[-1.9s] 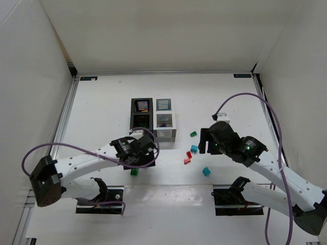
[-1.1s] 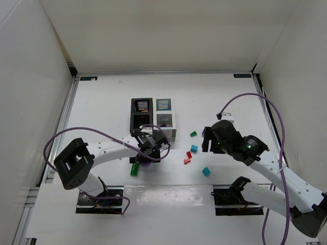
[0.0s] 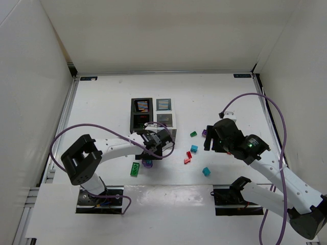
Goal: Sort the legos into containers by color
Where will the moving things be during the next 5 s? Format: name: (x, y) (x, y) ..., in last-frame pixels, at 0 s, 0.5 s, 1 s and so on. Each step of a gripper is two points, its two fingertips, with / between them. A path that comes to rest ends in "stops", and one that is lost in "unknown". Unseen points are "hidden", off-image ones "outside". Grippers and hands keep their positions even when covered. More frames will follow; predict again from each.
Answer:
rounded purple lego: (147, 163) (148, 164) (149, 164) (146, 169) (153, 152) (158, 132) (164, 125) stops
robot's left gripper: (141, 158)/(155, 158) (141, 158)/(156, 158) (143, 158)/(155, 157) (140, 165)/(148, 165) (149, 139)/(158, 139) (155, 112)/(163, 113) (156, 112)/(168, 113) (134, 129)/(153, 128) (123, 149)/(142, 146) (124, 150)/(143, 148) (123, 151)/(141, 149)
robot's right gripper: (205, 144)/(220, 145) (205, 144)/(220, 145) (205, 145)/(220, 146) (205, 145)/(220, 146) (206, 144)/(221, 146) (211, 140)/(226, 143) (211, 138)/(225, 141) (209, 135)/(223, 142) (200, 130)/(212, 140) (202, 125)/(209, 139) (206, 128)/(212, 141)

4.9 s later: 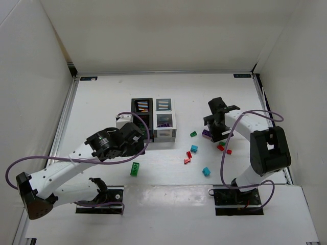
long purple lego brick: (208, 134) (208, 134) (208, 134) (208, 134) hidden hidden hidden hidden (163, 122) stops
robot's left gripper: (123, 151)/(142, 149) (121, 151)/(140, 149) (119, 153)/(138, 151) (118, 154)/(137, 152) (117, 154)/(136, 152) (114, 162)/(133, 157) (114, 168)/(132, 163) (117, 170)/(135, 165) (124, 176)/(139, 173) (129, 170)/(140, 169) (134, 167)/(141, 167)
robot's right gripper: (206, 126)/(212, 140) (206, 129)/(211, 143) (205, 130)/(208, 140) (205, 132)/(207, 137) (200, 126)/(203, 130) (175, 116)/(180, 118) (161, 122)/(167, 122) (158, 121)/(170, 121) (174, 122)/(188, 122) (181, 126)/(195, 127) (187, 126)/(201, 128)

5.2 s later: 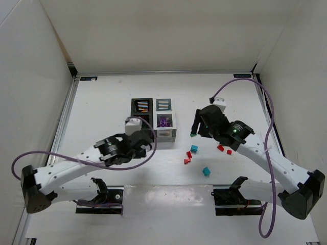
small green lego brick: (193, 134) (193, 134) (193, 134) (193, 134) (193, 134) (193, 134) (193, 134) (194, 134) hidden hidden (143, 127)
robot's left gripper: (137, 149)/(144, 149) (128, 119)/(136, 118) (135, 116)/(143, 115) (132, 116)/(145, 115) (121, 143)/(139, 140) (123, 154)/(141, 151) (121, 155)/(139, 151) (120, 156)/(138, 152) (116, 165)/(134, 160) (116, 169)/(133, 163) (116, 168)/(134, 163)
robot's right gripper: (193, 127)/(207, 130) (199, 126)/(213, 130) (200, 129)/(214, 133) (200, 132)/(214, 135) (191, 134)/(202, 137) (190, 132)/(198, 136) (192, 132)/(195, 134) (194, 132)/(196, 133) (164, 109)/(166, 108) (138, 119)/(144, 117) (144, 119)/(154, 116)

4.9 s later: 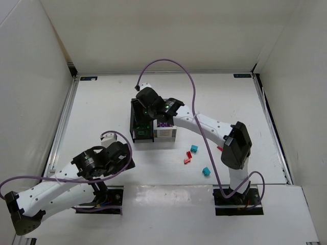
robot's left gripper: (116, 169)/(134, 164) (128, 156)/(146, 154) (133, 155)/(151, 153) (133, 156)/(151, 155) (134, 154)/(151, 153) (136, 153)/(153, 153) (187, 130)/(200, 138) (213, 132)/(226, 139) (211, 137)/(225, 143) (214, 138)/(226, 143) (216, 140)/(222, 142)
robot's right gripper: (137, 119)/(147, 115) (207, 125)/(218, 129) (220, 136)/(226, 142) (218, 135)/(221, 142) (218, 139)/(223, 145) (220, 141)/(226, 148) (243, 138)/(248, 146) (258, 131)/(265, 141) (255, 128)/(263, 138) (253, 129)/(261, 139) (252, 128)/(260, 137)

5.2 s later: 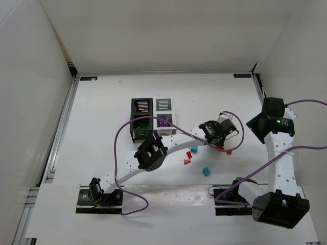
robot's left gripper: (215, 140)/(220, 142) (207, 137)/(211, 139) (186, 112)/(191, 113) (140, 114)/(144, 114) (133, 122)/(141, 121) (127, 121)/(145, 118) (120, 143)/(139, 141) (113, 155)/(132, 151) (112, 156)/(131, 152) (111, 157)/(130, 152) (111, 165)/(129, 160)
robot's right gripper: (252, 128)/(260, 137) (252, 128)/(260, 137) (251, 127)/(259, 137) (233, 122)/(243, 130) (219, 126)/(230, 132) (209, 137)/(221, 142) (186, 153)/(198, 153) (184, 153)/(192, 152) (185, 153)/(189, 153) (188, 154)/(190, 154) (169, 121)/(171, 121)

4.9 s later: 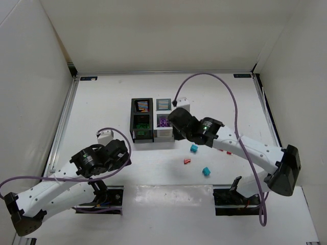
robot's left gripper: (110, 165)/(128, 160) (113, 168)/(131, 163) (113, 168)/(131, 163) (113, 168)/(131, 163) (127, 161)/(144, 164) (171, 157)/(181, 171) (185, 157)/(190, 169) (187, 158)/(189, 165) (187, 159)/(189, 162) (171, 115)/(174, 118) (144, 102)/(147, 103)
robot's right gripper: (175, 132)/(177, 131) (140, 97)/(142, 96) (138, 97)/(140, 96) (136, 107)/(145, 104) (153, 91)/(165, 89) (205, 114)/(217, 116) (211, 114)/(223, 117) (213, 114)/(224, 117) (215, 116)/(226, 119) (214, 118)/(225, 121) (217, 120)/(228, 124)

